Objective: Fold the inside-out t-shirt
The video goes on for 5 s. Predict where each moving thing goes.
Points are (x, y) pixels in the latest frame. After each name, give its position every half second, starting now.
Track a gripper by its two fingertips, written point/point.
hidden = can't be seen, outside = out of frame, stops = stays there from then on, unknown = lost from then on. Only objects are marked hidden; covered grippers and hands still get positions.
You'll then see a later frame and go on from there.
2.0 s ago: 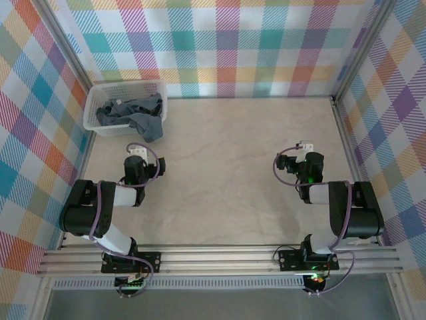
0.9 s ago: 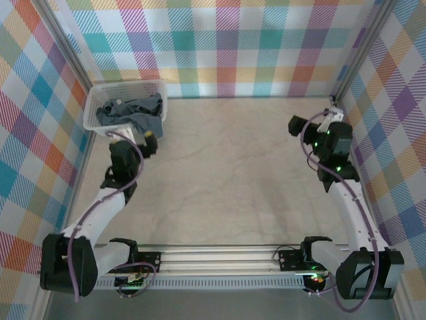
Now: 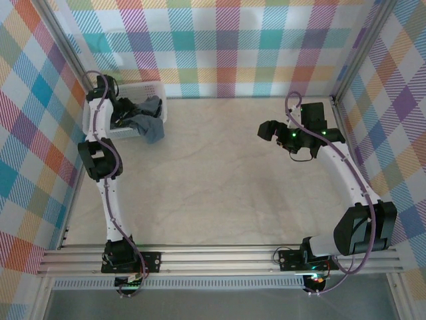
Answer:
blue-grey t-shirt: (137, 119) (155, 105) (184, 99) (195, 133) (206, 166) (211, 180) (209, 184) (209, 185) (210, 153) (219, 116) (218, 135)
robot's left gripper: (122, 121)/(132, 111) (134, 59)/(134, 59) (173, 87)/(178, 85) (164, 158)/(181, 152) (186, 185)/(190, 183) (156, 152)/(156, 152) (153, 173)/(153, 173) (153, 173)/(153, 173) (122, 124)/(122, 124) (78, 70)/(78, 70) (113, 56)/(113, 56)
robot's right gripper: (259, 133)/(277, 142) (260, 130)/(277, 140) (264, 128)/(282, 138) (246, 152)/(266, 156) (229, 160)/(237, 162) (252, 157)/(252, 157) (253, 182)/(267, 184) (246, 198)/(255, 200) (281, 131)/(281, 131) (346, 90)/(346, 90) (324, 67)/(325, 67)

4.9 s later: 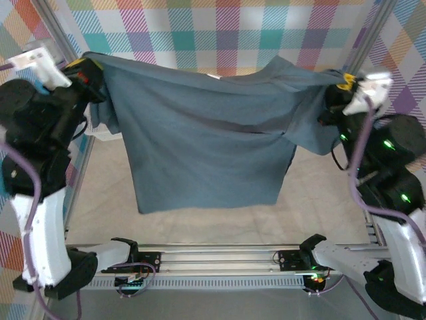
blue-grey t-shirt: (210, 132) (251, 149) (254, 157) stops
robot's left gripper: (94, 56)/(94, 56) (172, 92)/(182, 90) (164, 86)/(185, 83) (196, 159)/(211, 180) (193, 164)/(207, 187) (193, 166)/(207, 188) (199, 170)/(212, 192) (225, 193)/(232, 216) (240, 195)/(243, 204) (243, 198)/(243, 198) (243, 192)/(251, 210)
robot's right gripper: (335, 73)/(335, 73) (306, 77)/(319, 78) (293, 101)/(313, 107) (271, 190)/(284, 203) (258, 216)/(267, 222) (262, 217)/(262, 217) (260, 212)/(260, 212) (255, 195)/(255, 195) (255, 196)/(256, 196) (258, 199)/(260, 200) (268, 209)/(274, 213)

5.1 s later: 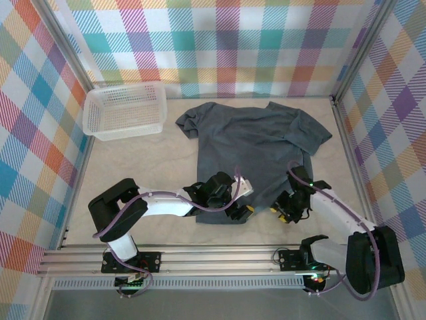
robot's left gripper: (243, 192)/(252, 209) (243, 192)/(252, 209) (242, 192)/(251, 210) (261, 180)/(271, 201) (278, 182)/(289, 202) (271, 185)/(276, 192) (252, 184)/(259, 192) (249, 182)/(252, 185) (253, 186)/(253, 186) (260, 164)/(260, 164) (260, 150)/(261, 150)
robot's right gripper: (273, 210)/(279, 216) (291, 209)/(298, 222) (298, 208)/(298, 208) (297, 188)/(297, 188) (299, 180)/(299, 180) (304, 181)/(304, 181) (310, 179)/(310, 179) (311, 179)/(311, 180) (311, 176)/(312, 176) (284, 163)/(291, 168) (247, 184)/(248, 184)

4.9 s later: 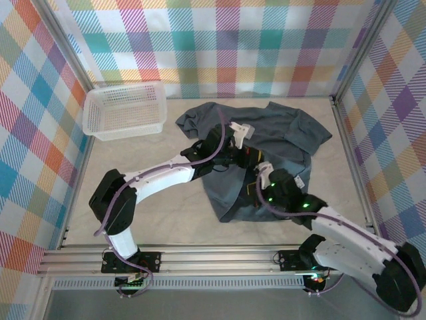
blue-grey t-shirt: (256, 158) (256, 152) (258, 148) (258, 148) (262, 149) (272, 151) (272, 163) (264, 159) (265, 155) (264, 164) (263, 168)
robot's left gripper: (260, 154)/(260, 154) (268, 137)/(269, 137) (283, 118)/(283, 118) (303, 115)/(303, 115) (301, 131)/(301, 131) (298, 123)/(298, 123) (289, 122)/(290, 122) (253, 88)/(253, 88) (194, 145)/(194, 145) (195, 126)/(213, 124) (235, 161)/(251, 169)
robot's right gripper: (249, 185)/(250, 185) (245, 164)/(245, 164) (252, 131)/(252, 131) (241, 135)/(241, 135) (246, 135)/(246, 135) (251, 149)/(256, 150) (257, 164)/(274, 166) (253, 182)/(253, 183) (257, 153)/(258, 153) (259, 137)/(259, 137) (263, 128)/(263, 128)

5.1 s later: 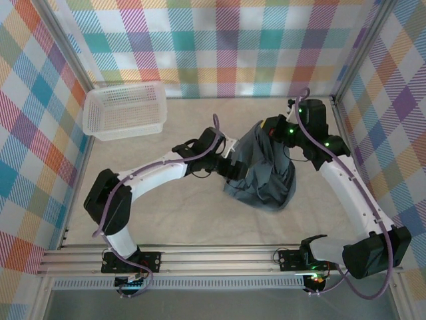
blue-grey t-shirt: (262, 169) (255, 163) (253, 166) (248, 164) (248, 171) (248, 173) (244, 173) stops
robot's left gripper: (229, 165)/(245, 172) (197, 163)/(198, 163) (241, 136)/(252, 140) (202, 146)/(203, 146) (214, 157)/(214, 157) (218, 161)/(218, 161) (201, 152)/(211, 154) (218, 142)/(231, 154) (227, 132)/(227, 132) (222, 144)/(222, 144) (225, 135)/(225, 135)
robot's right gripper: (263, 125)/(263, 125) (268, 118)/(269, 118) (260, 120)/(260, 120) (277, 133)/(277, 133) (272, 186)/(280, 196) (256, 158)/(268, 162) (247, 142)/(248, 142) (241, 140)/(241, 140) (257, 137)/(257, 137) (259, 135)/(265, 137) (226, 153)/(232, 155)

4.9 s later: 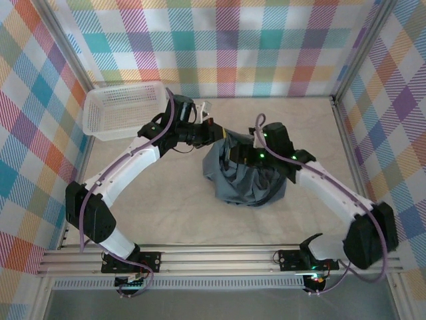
robot's left gripper: (224, 135)/(224, 135) (209, 133)/(209, 133) (200, 137)/(215, 141) (220, 139)/(231, 150) (224, 133)/(230, 139) (226, 128)/(226, 128) (224, 124)/(224, 124) (230, 123)/(230, 123) (214, 122)/(214, 122) (201, 133)/(210, 133) (223, 132)/(229, 135)
robot's right gripper: (229, 155)/(238, 157) (231, 141)/(231, 141) (239, 139)/(240, 139) (236, 135)/(236, 136) (235, 137)/(235, 137) (242, 134)/(242, 134) (249, 140)/(254, 142) (232, 143)/(239, 146) (230, 134)/(230, 134) stops

